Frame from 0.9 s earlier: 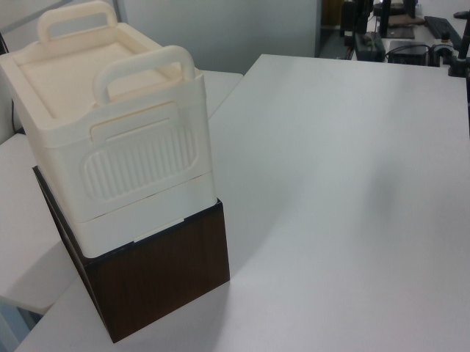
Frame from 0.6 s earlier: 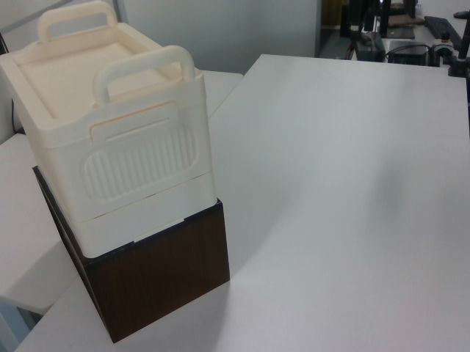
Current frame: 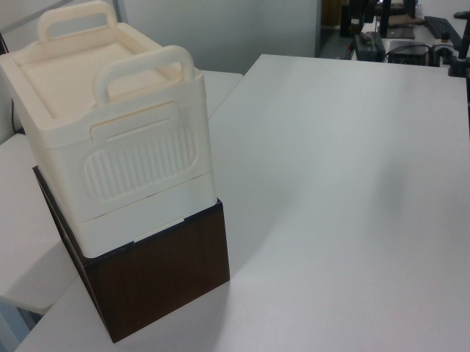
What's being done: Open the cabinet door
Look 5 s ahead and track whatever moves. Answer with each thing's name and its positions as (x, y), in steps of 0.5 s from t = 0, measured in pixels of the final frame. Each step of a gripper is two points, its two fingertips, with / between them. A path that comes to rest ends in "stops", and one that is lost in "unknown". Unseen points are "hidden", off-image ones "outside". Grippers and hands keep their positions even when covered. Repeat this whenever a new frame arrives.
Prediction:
cream cabinet door: hidden hidden hidden hidden hidden hidden hidden hidden (193, 106) (199, 100) (202, 96)
gripper: (368, 25)/(356, 36) (366, 27)/(355, 38) (347, 35)/(346, 48) (276, 66)/(283, 81) (227, 105)/(239, 128) (201, 117)/(210, 139) (202, 131)/(204, 137) (203, 131)/(205, 135) (244, 116)/(247, 121) (298, 53)/(301, 62) (314, 40)/(314, 55)

